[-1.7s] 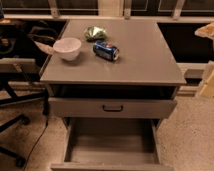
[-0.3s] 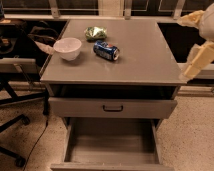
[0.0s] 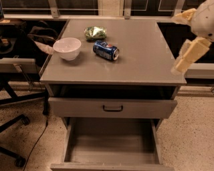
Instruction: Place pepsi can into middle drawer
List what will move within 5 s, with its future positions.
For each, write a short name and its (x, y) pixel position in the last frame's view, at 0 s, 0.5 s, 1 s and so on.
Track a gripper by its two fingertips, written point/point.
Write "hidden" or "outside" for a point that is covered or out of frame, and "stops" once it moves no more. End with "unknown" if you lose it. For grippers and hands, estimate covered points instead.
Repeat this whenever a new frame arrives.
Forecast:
robot gripper: (175, 72)/(172, 19) (160, 66)/(165, 19) (153, 63)/(161, 19) (150, 62)/(160, 19) (147, 61)/(158, 19) (133, 58)/(145, 18) (125, 57)/(137, 18) (121, 58)/(134, 20) (115, 60)/(129, 24) (109, 60)/(122, 27) (103, 61)/(117, 31)

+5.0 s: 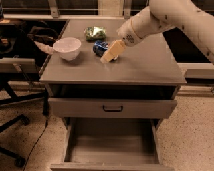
blue pepsi can: (106, 50) (106, 50) (106, 50) (106, 50) (106, 50) (106, 49) (106, 48) (106, 48) (105, 47) (106, 44) (112, 48)
robot gripper: (103, 61)/(117, 31) (105, 62)/(119, 32) (103, 59)/(118, 32) (101, 57)/(115, 34) (101, 58)/(114, 36) (101, 58)/(112, 39) (102, 55)/(109, 42) (102, 54)/(109, 42) (102, 52)/(108, 41) (103, 50)/(109, 38) (111, 55)/(115, 39)

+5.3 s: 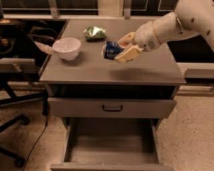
blue pepsi can: (117, 51) (122, 60) (125, 65) (125, 70) (125, 74) (125, 85) (127, 94) (128, 98) (127, 102) (126, 110) (126, 118)
robot gripper: (116, 59)/(119, 42) (124, 69)/(122, 50) (127, 74)/(124, 54) (126, 80)/(124, 59) (125, 85)/(124, 64) (123, 96)/(126, 74) (125, 104)/(129, 83) (125, 108)/(130, 88) (124, 112)/(129, 93) (122, 120)/(129, 103) (122, 127)/(129, 111)

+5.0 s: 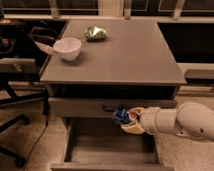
blue pepsi can: (126, 118) (127, 124) (127, 127) (127, 130) (127, 133) (126, 135) (126, 139) (126, 143) (126, 146) (126, 144) (126, 144)
robot gripper: (122, 127)/(129, 111) (123, 133)/(130, 117) (123, 136)/(130, 121) (123, 138)/(130, 124) (123, 141)/(130, 127) (122, 142)/(129, 129) (122, 145)/(129, 132) (122, 149)/(129, 137) (122, 151)/(129, 139) (122, 149)/(129, 138) (122, 148)/(129, 137)

